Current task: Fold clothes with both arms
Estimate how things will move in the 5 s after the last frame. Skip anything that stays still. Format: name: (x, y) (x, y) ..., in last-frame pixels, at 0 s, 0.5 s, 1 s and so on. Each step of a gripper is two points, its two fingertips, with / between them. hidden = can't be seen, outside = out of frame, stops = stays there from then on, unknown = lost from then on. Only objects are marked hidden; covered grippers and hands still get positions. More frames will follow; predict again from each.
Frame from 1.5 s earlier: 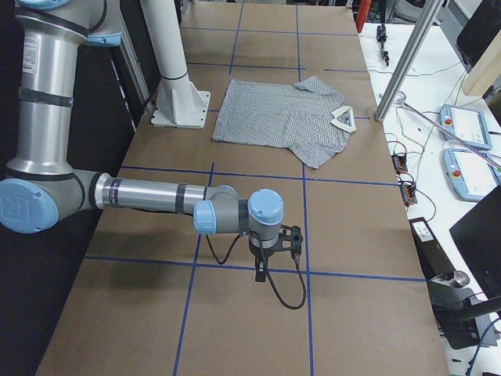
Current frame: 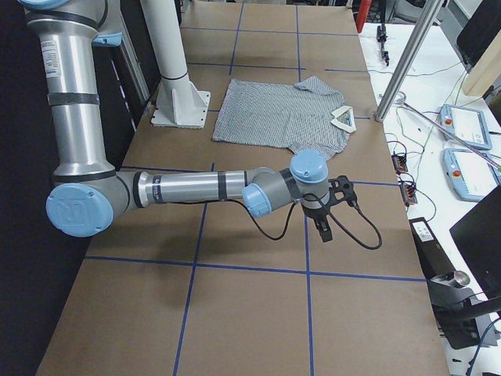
robot's left gripper: outside outside outside stops
robot's right gripper: (315, 212)/(325, 236) (333, 167)/(341, 188) (331, 154)/(332, 166) (323, 159)/(323, 169) (318, 162)/(319, 169) stops

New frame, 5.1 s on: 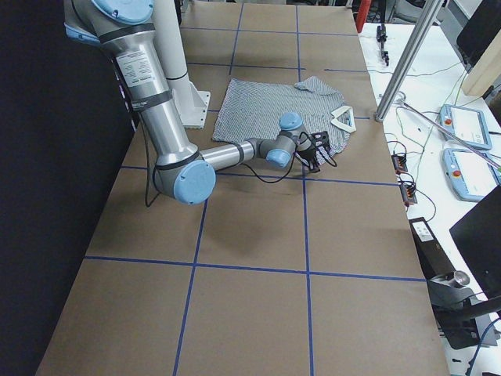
robot's left gripper: outside/(311, 1) outside/(311, 1) outside/(311, 1) outside/(311, 1) outside/(311, 1) outside/(311, 1) outside/(311, 2) (317, 16)/(310, 22) (316, 47)/(314, 52) (312, 72)/(312, 76) (313, 75)/(313, 79)
robot's right gripper: (318, 166)/(318, 171) (317, 167)/(317, 171) (316, 167)/(316, 171) (316, 163)/(316, 163) (312, 136)/(312, 136) (320, 118)/(320, 118) (318, 112)/(318, 115) (321, 105)/(322, 117) (316, 125)/(322, 142) (313, 129)/(320, 146) (314, 130)/(320, 147)

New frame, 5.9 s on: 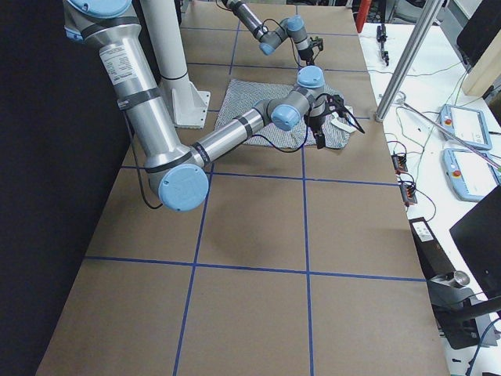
robot's left gripper: (314, 76)/(314, 81) (313, 77)/(313, 81) (313, 77)/(313, 81) (314, 78)/(314, 79) (316, 80)/(316, 80) (314, 91)/(315, 94) (308, 82)/(309, 90) (280, 71)/(278, 78) (248, 77)/(246, 83) (234, 81)/(234, 86) (232, 81)/(231, 86)
robot's right gripper: (313, 131)/(320, 148) (313, 131)/(320, 148) (313, 131)/(320, 148) (313, 130)/(320, 147) (314, 130)/(320, 147) (314, 130)/(321, 147) (306, 124)/(311, 141) (265, 116)/(263, 132) (230, 116)/(226, 128) (225, 116)/(220, 128) (225, 116)/(220, 128)

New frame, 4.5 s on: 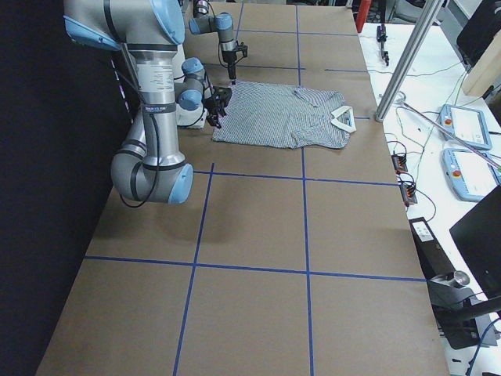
robot's left gripper: (234, 81)/(234, 86) (232, 81)/(231, 86) (232, 81)/(231, 86) (232, 83)/(231, 85) (231, 84)/(231, 85) (231, 85)/(231, 85) (231, 84)/(231, 85) (231, 84)/(231, 84) (230, 76)/(230, 77) (221, 44)/(221, 44) (233, 45)/(233, 45)
robot's right gripper: (225, 116)/(220, 128) (225, 116)/(220, 128) (225, 117)/(220, 129) (225, 117)/(220, 129) (223, 124)/(220, 133) (222, 133)/(219, 139) (220, 136)/(217, 142) (218, 138)/(218, 138) (218, 132)/(218, 132) (212, 114)/(212, 114) (226, 102)/(226, 102)

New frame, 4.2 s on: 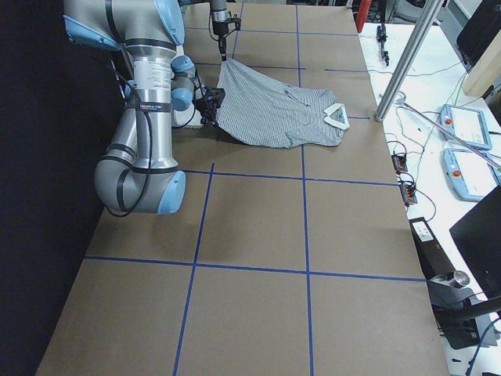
striped polo shirt: (276, 109) (280, 110) (283, 111) (287, 112) stops
robot's left gripper: (225, 63)/(225, 63) (223, 41)/(223, 41) (249, 46)/(249, 46) (283, 48)/(283, 48) (303, 66)/(303, 66) (309, 76)/(309, 76) (309, 74)/(309, 78) (294, 65)/(292, 73) (273, 77)/(272, 82) (268, 82)/(267, 86) (265, 82)/(264, 86)
robot's right gripper: (216, 126)/(216, 127) (212, 106)/(212, 106) (245, 102)/(245, 102) (287, 113)/(287, 114) (309, 126)/(309, 126) (316, 133)/(316, 133) (319, 130)/(318, 136) (321, 125)/(323, 139) stops

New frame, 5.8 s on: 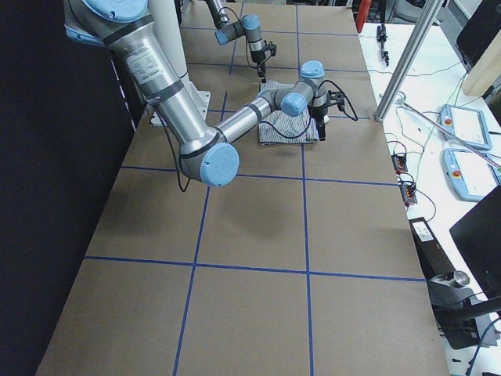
striped polo shirt: (290, 114) (300, 105) (310, 96) (316, 92) (316, 92) (316, 92) (316, 92) (316, 92) (311, 101) (306, 107) (303, 110)
robot's left gripper: (264, 84)/(264, 84) (294, 70)/(294, 70) (330, 66)/(330, 66) (337, 59)/(336, 64) (336, 52)/(333, 63) stops
robot's right gripper: (320, 126)/(323, 140) (320, 126)/(323, 140) (320, 125)/(323, 140) (320, 122)/(320, 136) (325, 107)/(320, 118) (322, 105)/(317, 114) (321, 110)/(317, 118) (320, 111)/(320, 112) (308, 118)/(308, 119) (288, 130)/(287, 130) (285, 135)/(284, 138)

